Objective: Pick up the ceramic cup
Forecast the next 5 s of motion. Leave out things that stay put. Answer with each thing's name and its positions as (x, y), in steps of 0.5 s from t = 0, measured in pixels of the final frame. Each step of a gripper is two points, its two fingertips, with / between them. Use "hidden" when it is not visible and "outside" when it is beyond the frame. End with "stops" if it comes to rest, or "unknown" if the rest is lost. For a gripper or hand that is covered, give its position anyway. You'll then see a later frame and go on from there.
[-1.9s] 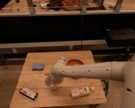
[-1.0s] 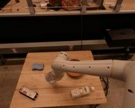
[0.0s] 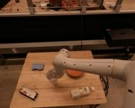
white ceramic cup: (52, 76) (53, 75) (53, 74) (53, 74) (53, 73) (53, 73) (53, 73) (53, 72) (53, 72) stops
robot's right gripper: (57, 78)/(56, 78) (57, 77)/(56, 77) (58, 76)/(57, 76) (58, 76)/(57, 75) (58, 75)/(57, 75) (58, 75)/(57, 75) (58, 74)/(57, 74) (58, 74)/(57, 74) (58, 73)/(57, 73) stops

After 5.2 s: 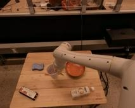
white ceramic cup: (53, 71) (52, 71) (52, 71) (52, 70) (52, 70) (52, 70) stops

